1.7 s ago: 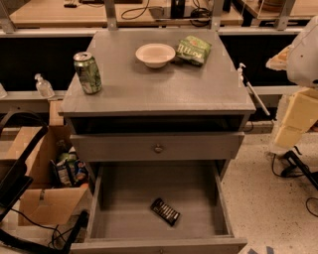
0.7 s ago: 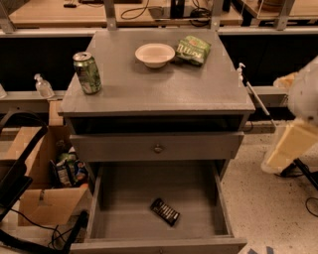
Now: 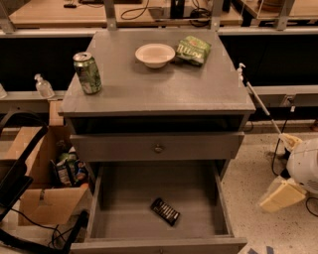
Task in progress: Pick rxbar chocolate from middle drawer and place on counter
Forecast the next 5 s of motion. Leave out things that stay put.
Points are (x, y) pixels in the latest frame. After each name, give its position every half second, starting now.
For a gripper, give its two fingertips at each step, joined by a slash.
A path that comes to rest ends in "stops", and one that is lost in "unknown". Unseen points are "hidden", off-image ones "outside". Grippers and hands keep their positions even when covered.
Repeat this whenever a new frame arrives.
white gripper with yellow fingers: (261, 206)/(280, 135) (246, 191)/(274, 128) (225, 191)/(255, 138) (205, 198)/(234, 154) (192, 205)/(219, 165) (189, 207)/(215, 167) (181, 212)/(206, 175) (173, 218)/(196, 183) (168, 223)/(190, 189) (164, 225)/(184, 194) (163, 222)/(180, 197)

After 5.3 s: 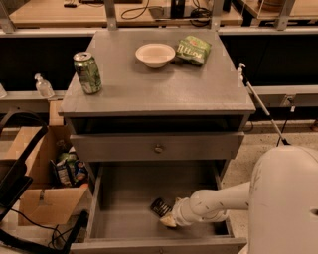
black rxbar chocolate bar: (165, 212) (167, 209) (166, 207) (164, 207) (164, 205) (166, 184) (175, 156) (184, 137) (183, 115) (182, 91) (179, 82)
white gripper with yellow fingers: (161, 221)/(177, 199) (165, 217)/(175, 202) (166, 214)/(174, 202) (165, 213)/(173, 202) (166, 211)/(173, 199) (169, 192)/(177, 178) (177, 166)/(188, 150) (185, 148)/(198, 133) (186, 124)/(196, 112) (184, 95)/(192, 86) (178, 77)/(184, 72)

